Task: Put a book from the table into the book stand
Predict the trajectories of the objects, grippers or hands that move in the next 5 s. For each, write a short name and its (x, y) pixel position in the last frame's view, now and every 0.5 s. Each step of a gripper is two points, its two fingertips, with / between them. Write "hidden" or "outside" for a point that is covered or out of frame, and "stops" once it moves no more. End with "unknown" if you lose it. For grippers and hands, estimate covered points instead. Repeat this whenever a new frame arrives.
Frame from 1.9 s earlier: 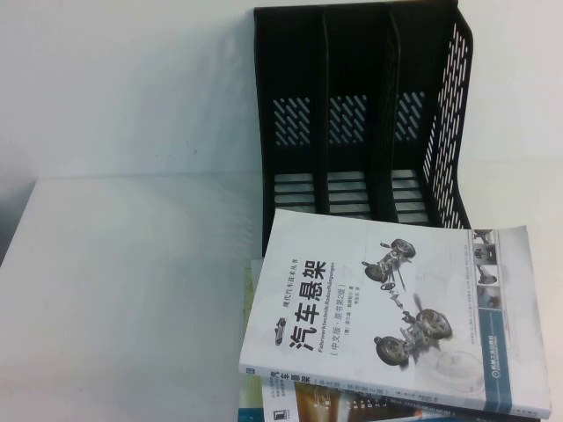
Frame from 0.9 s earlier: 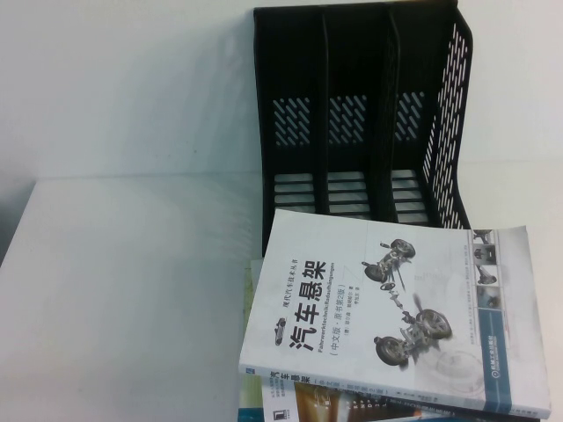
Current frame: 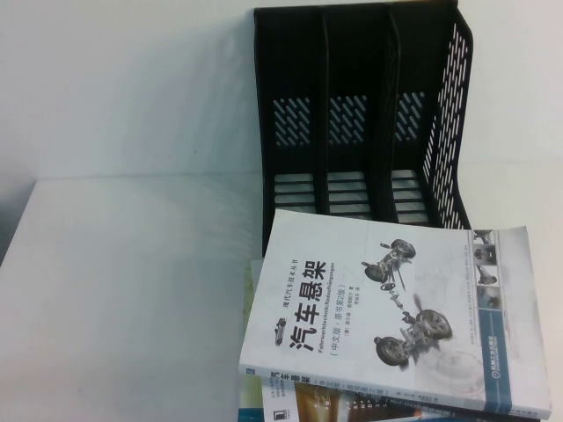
white paperback book with car suspension cover: (396, 304) (396, 304) (396, 304) (396, 304) (396, 304) (396, 304) (396, 304) (396, 304) (381, 303) (356, 300) (331, 298)
left gripper: outside outside outside outside outside outside (7, 320)/(5, 326) (99, 283)/(98, 292) (159, 271)/(151, 289) (195, 276)/(178, 307) (232, 281)/(205, 325)

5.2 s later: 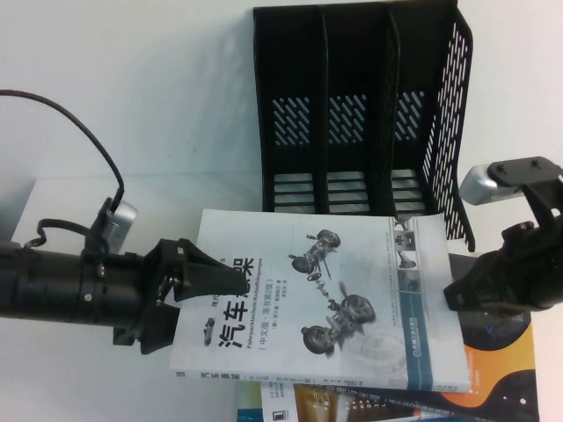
white paperback book with car suspension cover: (321, 297) (277, 211) (232, 125) (236, 109) (252, 110) (266, 119) (284, 139) (310, 139) (305, 138) stops
left gripper: (247, 283)/(216, 332) (214, 189)/(193, 220) (180, 95)/(170, 109) (199, 73)/(189, 80) (231, 69)/(218, 73) (253, 64)/(232, 67) (259, 40)/(216, 45) outside outside (32, 310)/(41, 331) outside
right gripper: (444, 291)/(449, 307) (468, 271)/(474, 289) (492, 252)/(499, 271) (508, 253)/(515, 272) (521, 258)/(530, 278) (530, 262)/(539, 283) (531, 264)/(540, 284) outside outside outside outside

